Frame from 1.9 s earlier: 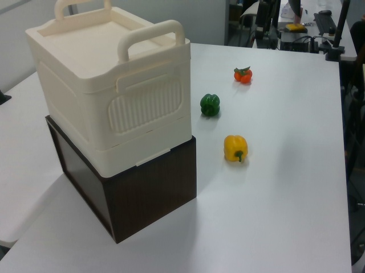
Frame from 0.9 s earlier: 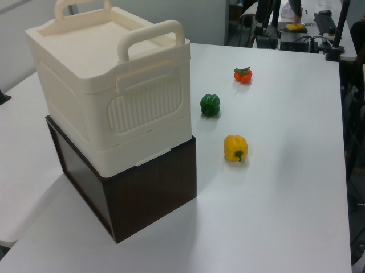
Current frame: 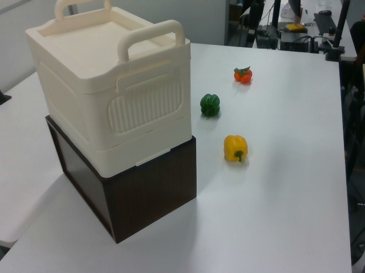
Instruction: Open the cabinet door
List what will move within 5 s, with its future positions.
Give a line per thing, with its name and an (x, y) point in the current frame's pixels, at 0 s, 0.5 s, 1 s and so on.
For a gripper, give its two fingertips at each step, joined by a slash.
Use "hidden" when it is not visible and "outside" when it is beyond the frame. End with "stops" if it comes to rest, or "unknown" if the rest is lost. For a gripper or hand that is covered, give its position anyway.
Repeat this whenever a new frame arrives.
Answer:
gripper: (251, 37)/(249, 45) (242, 31)/(249, 41) (224, 31)/(236, 42) (210, 42)/(224, 56) (207, 45)/(221, 59) (207, 38)/(219, 51) (209, 34)/(219, 47) (209, 34)/(219, 47) (208, 39)/(220, 52) (197, 65)/(211, 79) (187, 73)/(197, 85)

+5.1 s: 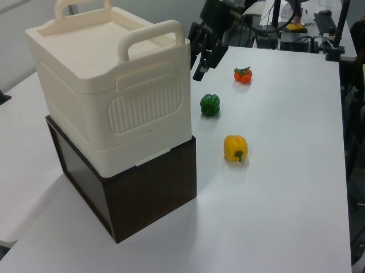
cream cabinet door: hidden hidden hidden hidden (164, 67) (170, 62) (173, 54) (172, 50) stops
gripper: (185, 72)/(194, 84) (178, 74)/(185, 84) (179, 78)/(181, 81) (180, 78)/(182, 81) (196, 70)/(198, 72) (210, 57)/(211, 59) (215, 42)/(216, 43) (211, 25)/(211, 25) (216, 21)/(216, 21) (224, 32)/(224, 33) (211, 40)/(211, 40)

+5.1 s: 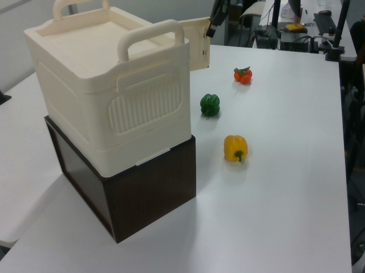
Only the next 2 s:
cream cabinet door: (170, 48) (165, 45) (160, 43) stops
gripper: (207, 38)/(207, 38) (205, 34)/(205, 34) (227, 31)/(227, 33) (263, 24)/(260, 28) (270, 29)/(264, 36)

